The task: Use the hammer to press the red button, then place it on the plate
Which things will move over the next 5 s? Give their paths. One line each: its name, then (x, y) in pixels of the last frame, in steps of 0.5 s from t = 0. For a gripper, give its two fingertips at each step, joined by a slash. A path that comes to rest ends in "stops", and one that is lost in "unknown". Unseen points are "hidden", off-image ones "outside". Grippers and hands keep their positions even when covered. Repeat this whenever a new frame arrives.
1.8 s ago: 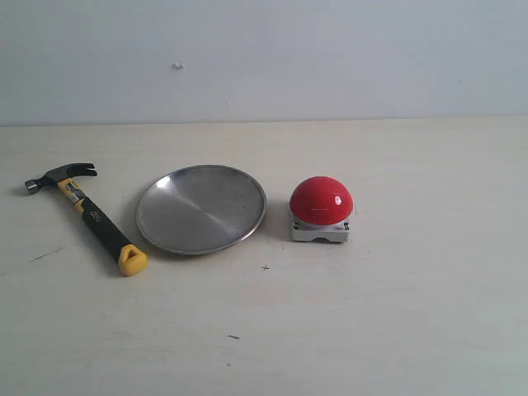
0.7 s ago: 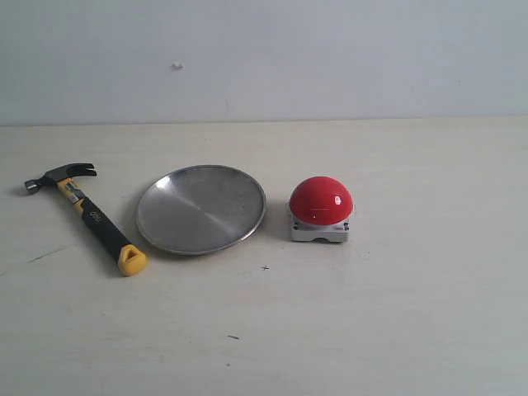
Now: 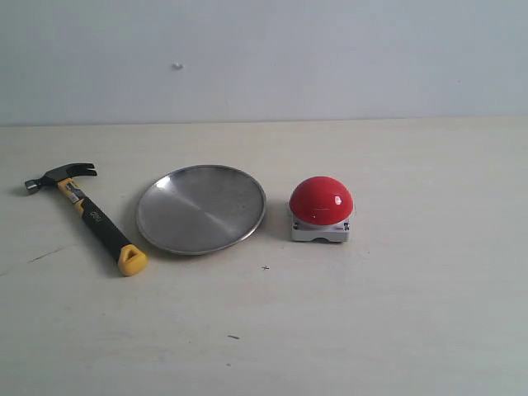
robot's left gripper: outside outside outside (29, 177)/(30, 176) (96, 203)/(96, 202) (76, 192)/(77, 192) (76, 180)/(77, 179) (67, 171)/(91, 143) (46, 182)/(75, 158) (53, 207)/(83, 183) (51, 197)/(81, 174)

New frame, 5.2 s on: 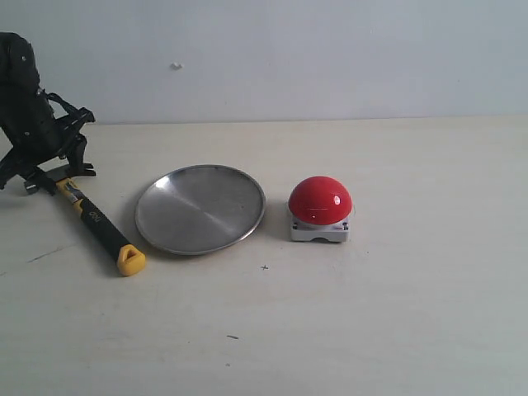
black and yellow claw hammer: (90, 214) (92, 213) (93, 212) (92, 211) (73, 229) (72, 231) (72, 231) (72, 231) (72, 231) (58, 238) (44, 245)
robot's left gripper: (53, 193)/(82, 170) (59, 208)/(87, 186) (66, 202)/(83, 189) (64, 200)/(82, 189) (55, 212)/(76, 204) (54, 213)/(75, 205) (54, 213)/(75, 205) (54, 213)/(75, 205) (54, 212)/(75, 205) (52, 212)/(74, 206) (44, 212)/(66, 209)

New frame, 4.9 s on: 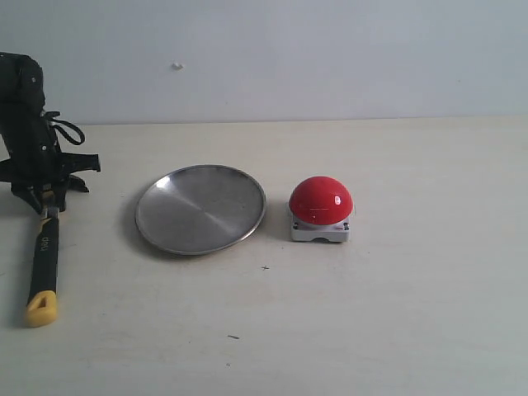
black and yellow claw hammer: (47, 244) (34, 249) (36, 234) (71, 217) (109, 215) (129, 222) (177, 231) (230, 232) (255, 227) (268, 223) (273, 220)
robot's left gripper: (44, 212)/(67, 209) (38, 211)/(60, 209) (41, 190)/(64, 188) (71, 173)/(92, 168) (102, 163)/(121, 156) (119, 172)/(137, 164) (166, 178)/(181, 168) (217, 181)/(229, 169) (242, 168)/(253, 156) (248, 166)/(258, 153) (253, 162)/(263, 148)
robot's right gripper: outside outside outside outside outside outside outside outside outside outside (395, 167)/(423, 166)

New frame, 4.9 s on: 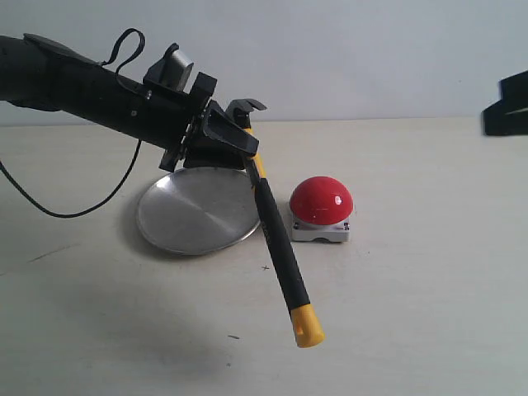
black and yellow claw hammer: (273, 220) (275, 218) (275, 218) (275, 217) (276, 216) (276, 215) (276, 215) (278, 215) (277, 213) (286, 181) (378, 145)
robot's left gripper: (252, 162)/(263, 149) (254, 160)/(264, 146) (254, 160)/(264, 146) (254, 159)/(264, 145) (255, 157)/(265, 143) (255, 156)/(265, 142) (255, 156)/(265, 142) (255, 156)/(265, 143) (250, 164)/(269, 138) (242, 168)/(263, 144) (191, 150)/(191, 150)
robot's right gripper: (484, 122)/(494, 122) (281, 253)/(322, 238) (282, 276)/(330, 262) (265, 283)/(310, 271) (261, 289)/(306, 278) (239, 279)/(282, 273) (254, 294)/(288, 285) (267, 294)/(284, 288) (268, 287)/(285, 282) (273, 241)/(290, 239) (356, 208)/(375, 206)

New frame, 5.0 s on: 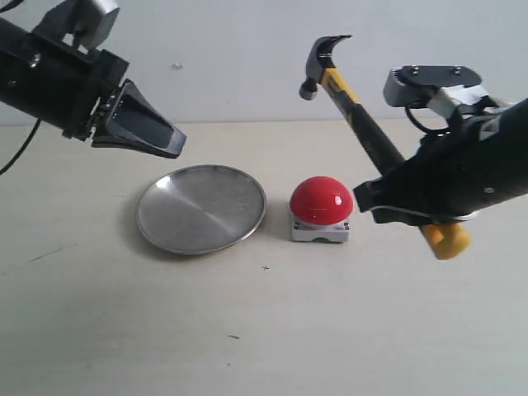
black and yellow claw hammer: (378, 145) (426, 175) (427, 198) (415, 213) (406, 202) (396, 193) (381, 186) (366, 179) (326, 164) (249, 149) (200, 168)
robot's left gripper: (191, 150)/(191, 150) (33, 147)/(33, 147) outside outside stops
robot's right gripper: (356, 208)/(375, 206) (439, 249)/(461, 243) (459, 283)/(481, 276) (421, 283)/(441, 276) (404, 260)/(424, 253) (403, 260)/(422, 253) (411, 199)/(431, 192) (422, 306)/(441, 298) (280, 186)/(296, 190) (227, 187)/(246, 187) (178, 214)/(195, 219)

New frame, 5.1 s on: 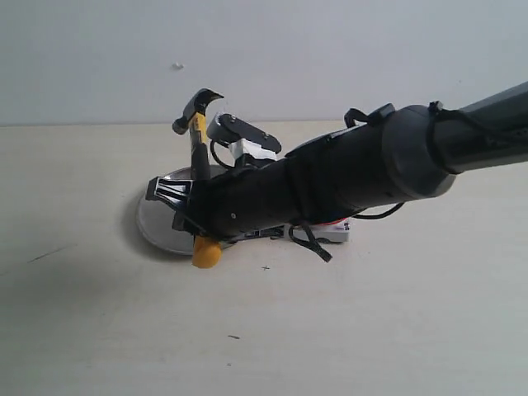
black and yellow claw hammer: (200, 176) (194, 188) (194, 196) (196, 200) (194, 204) stops
robot's right gripper: (176, 217)/(194, 223) (161, 220)/(177, 227) (165, 234)/(180, 241) (168, 238)/(183, 245) (160, 237)/(181, 247) (157, 234)/(181, 247) (164, 238)/(190, 248) (166, 236)/(202, 248) (170, 230)/(205, 237) (225, 288)/(226, 288) (285, 285)/(286, 285)

